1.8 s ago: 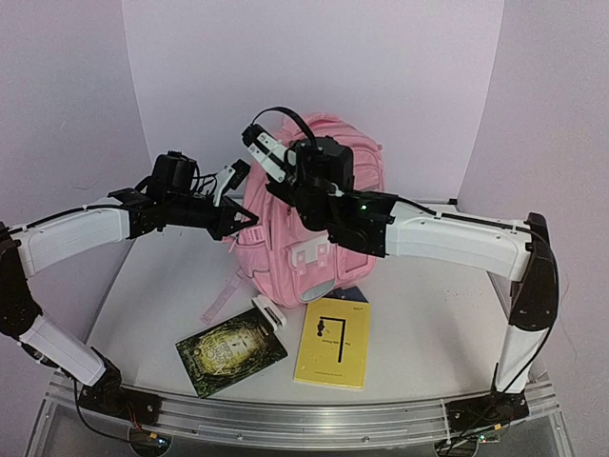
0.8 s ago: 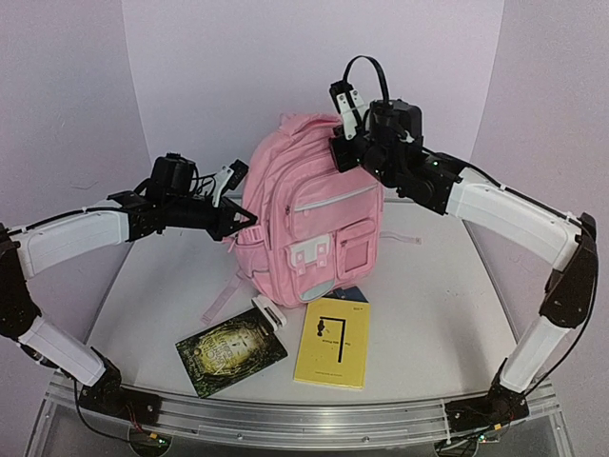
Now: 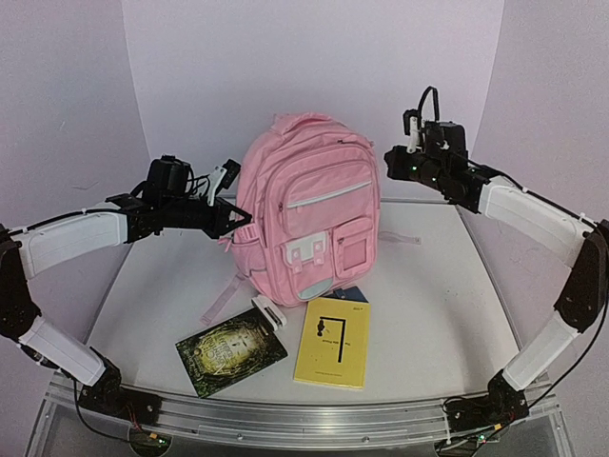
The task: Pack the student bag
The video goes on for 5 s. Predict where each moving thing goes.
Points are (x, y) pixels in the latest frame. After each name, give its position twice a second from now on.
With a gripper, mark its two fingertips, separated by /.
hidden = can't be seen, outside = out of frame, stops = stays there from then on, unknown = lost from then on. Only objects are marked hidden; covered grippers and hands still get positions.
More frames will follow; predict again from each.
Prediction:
robot's left gripper: (248, 217)/(248, 218) (248, 218)/(249, 219) (249, 219)/(249, 219) (250, 217)/(251, 218) (250, 217)/(251, 217) (249, 216)/(249, 216) (246, 215)/(247, 215) (246, 214)/(246, 215) (241, 207)/(242, 208) (239, 179)/(250, 185) (282, 162)/(291, 172)
robot's right gripper: (386, 157)/(389, 157) (366, 124)/(378, 128) (351, 133)/(361, 136) (348, 135)/(354, 137) (347, 139)/(350, 139) (363, 139)/(365, 140) (381, 148)/(384, 149) (388, 161)/(390, 162) (391, 168)/(393, 169) (389, 173)/(391, 174) (391, 173)/(393, 174)

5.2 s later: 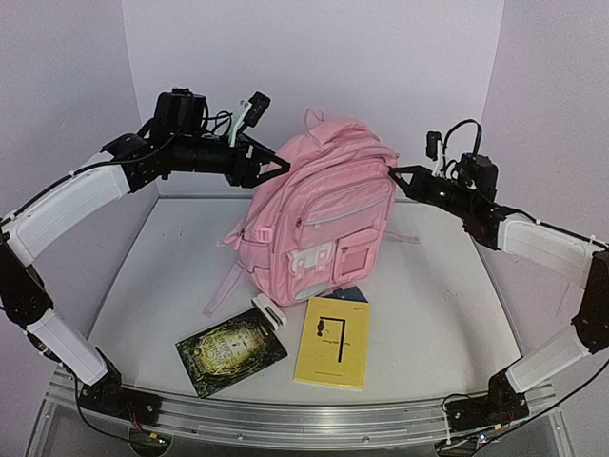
pink backpack: (317, 211) (313, 210) (311, 209) (309, 209) (305, 209) stops
robot's left gripper: (277, 158)/(289, 168) (276, 131)/(282, 140) (290, 174)/(300, 181) (291, 177)/(291, 178) (269, 177)/(270, 178) (263, 181)/(264, 181) (267, 186)/(267, 187) (274, 191)/(275, 192) stops
robot's right gripper: (393, 173)/(394, 173) (390, 171)/(392, 172) (390, 171)/(391, 172) (391, 172)/(392, 172) (384, 180)/(385, 181) (394, 214)/(404, 221) (390, 175)/(401, 183) (376, 159)/(397, 166) (367, 151)/(395, 155) (369, 157)/(399, 160) (402, 167)/(432, 171)

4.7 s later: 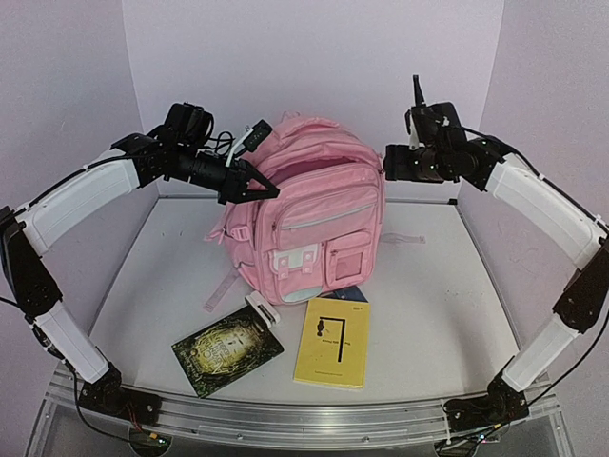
robot's left gripper: (277, 193)/(277, 194) (276, 192)/(276, 193) (276, 192)/(276, 193) (276, 192)/(276, 193) (276, 192)/(276, 193) (276, 192)/(276, 193) (276, 192)/(276, 193) (276, 192)/(276, 193) (275, 191)/(275, 192) (271, 186)/(271, 187) (268, 183)/(269, 183)
robot's right gripper: (386, 164)/(417, 166) (404, 177)/(425, 185) (391, 177)/(396, 191) (392, 167)/(392, 183) (387, 173)/(387, 189) (386, 169)/(384, 185) (386, 168)/(385, 177) (385, 170)/(383, 176) (388, 175)/(388, 175) (392, 204)/(392, 205) (393, 219)/(393, 220)

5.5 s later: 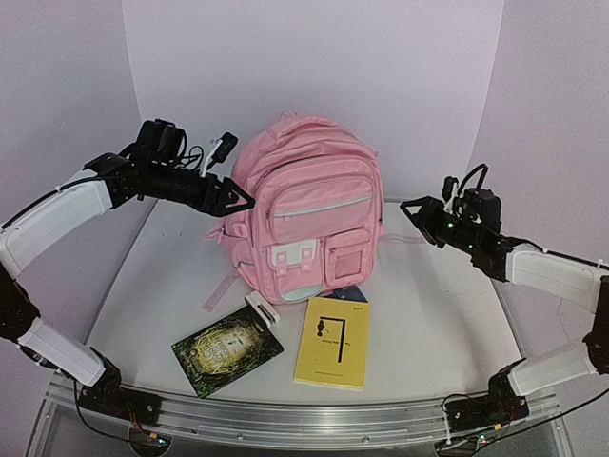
yellow book: (333, 343) (333, 343) (333, 343) (332, 343) (335, 329) (344, 276) (349, 200) (351, 134) (349, 93) (327, 105) (326, 111)
robot's left gripper: (237, 199)/(253, 204) (219, 274)/(239, 265) (256, 314)/(270, 304) (257, 313)/(270, 303) (247, 303)/(263, 295) (243, 206)/(260, 198) (256, 175)/(271, 175) (270, 180)/(277, 182) (285, 193)/(285, 194) (288, 204)/(288, 204) (288, 208)/(288, 208)
robot's right gripper: (403, 206)/(412, 217) (381, 266)/(394, 275) (365, 313)/(375, 322) (356, 314)/(362, 320) (365, 306)/(366, 309) (386, 216)/(387, 218) (400, 121)/(400, 123) (390, 101)/(391, 103) (390, 58)/(391, 59) (363, 64)/(362, 63) (357, 73)/(355, 71)

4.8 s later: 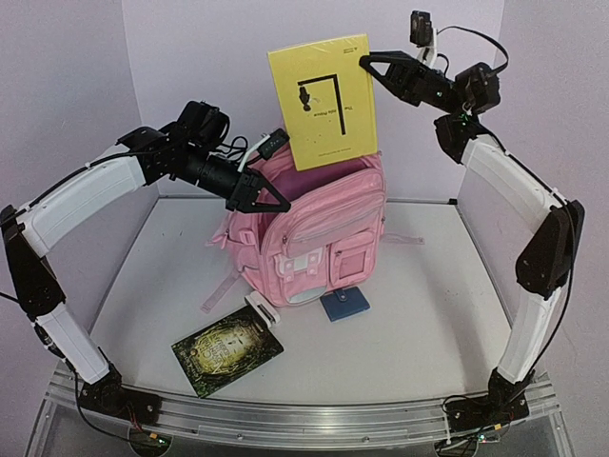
yellow book: (325, 101) (327, 132) (321, 160) hidden hidden hidden hidden hidden hidden hidden hidden
white stapler: (263, 309) (263, 309) (263, 309) (263, 309) (263, 309) (263, 309) (263, 309) (272, 313) (284, 317) stops
robot's left gripper: (288, 208)/(288, 208) (287, 210)/(287, 210) (280, 201)/(280, 201) (278, 194)/(279, 195) (231, 204)/(247, 207) (198, 282)/(221, 276) (198, 326)/(221, 318) (211, 327)/(233, 321) (216, 325)/(240, 318) (189, 343)/(216, 330) (166, 358)/(196, 345)
robot's right gripper: (361, 60)/(359, 58) (357, 91)/(355, 90) (351, 118)/(349, 116) (351, 128)/(343, 124) (385, 103)/(388, 105) (391, 198)/(407, 209) (377, 253)/(390, 267) (355, 275)/(370, 286) (322, 319)/(337, 324) (296, 335)/(310, 338) (287, 343)/(300, 345)

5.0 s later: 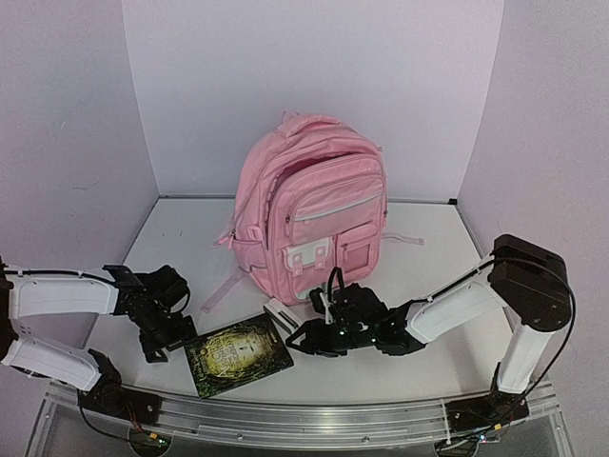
dark green and gold book: (237, 354) (240, 354) (242, 353) (243, 354) (240, 353) (241, 353) (240, 349) (240, 339) (250, 331) (260, 334) (273, 339)
robot's left gripper: (166, 358)/(196, 345) (190, 352)/(206, 340) (190, 347)/(202, 336) (192, 350)/(198, 344) (190, 349)/(197, 343) (192, 347)/(197, 342) (192, 346)/(197, 342) (191, 349)/(209, 334) (194, 304)/(220, 299) (219, 286)/(237, 294) (246, 292)/(253, 303)
robot's right gripper: (287, 343)/(300, 345) (284, 347)/(296, 350) (282, 349)/(292, 352) (282, 349)/(292, 351) (280, 348)/(287, 351) (281, 346)/(285, 350) (280, 339)/(282, 341) (279, 333)/(279, 333) (291, 316)/(292, 316) (293, 314)/(293, 314) (299, 308)/(299, 308)

